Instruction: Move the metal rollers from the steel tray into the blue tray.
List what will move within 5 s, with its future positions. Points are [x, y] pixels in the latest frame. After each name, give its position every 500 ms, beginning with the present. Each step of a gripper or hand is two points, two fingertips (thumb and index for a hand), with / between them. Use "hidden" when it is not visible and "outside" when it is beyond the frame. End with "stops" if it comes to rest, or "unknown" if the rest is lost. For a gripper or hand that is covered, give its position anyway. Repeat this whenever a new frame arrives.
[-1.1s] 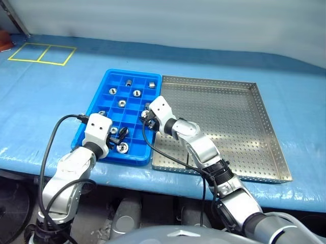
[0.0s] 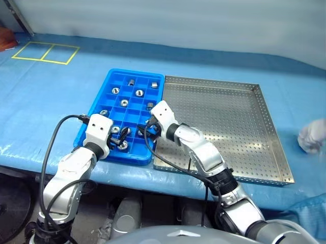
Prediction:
metal roller: [142, 132] [144, 133] [143, 133] [141, 134] [140, 134] hidden hidden hidden [144, 133] [148, 132] [152, 132]
metal roller: [126, 131] [125, 131] [123, 132] [152, 128] [190, 123] [197, 122] [197, 121] [193, 117] [163, 108] [140, 108] [138, 114]
left gripper: [104, 121]/[127, 128] [95, 115]/[117, 118] [94, 112]/[116, 115] [103, 110]/[125, 116] [115, 108]/[138, 117] [132, 106]/[154, 117] [142, 108]/[163, 120] [132, 111]/[155, 121] [105, 117]/[127, 123] [90, 123]/[112, 128] [101, 120]/[123, 125]
right gripper: [137, 127]/[151, 115] [174, 126]/[186, 117] [185, 130]/[197, 120] [188, 129]/[199, 120] [190, 127]/[202, 118] [192, 125]/[202, 119] [193, 122]/[202, 119] [188, 118]/[198, 114] [158, 111]/[167, 105] [135, 112]/[144, 105] [143, 106]/[155, 97]
gloved human hand: [308, 150]/[301, 144] [173, 108]/[165, 108] [129, 129]/[123, 124] [155, 126]/[149, 120] [192, 113]/[185, 110] outside outside outside outside outside outside

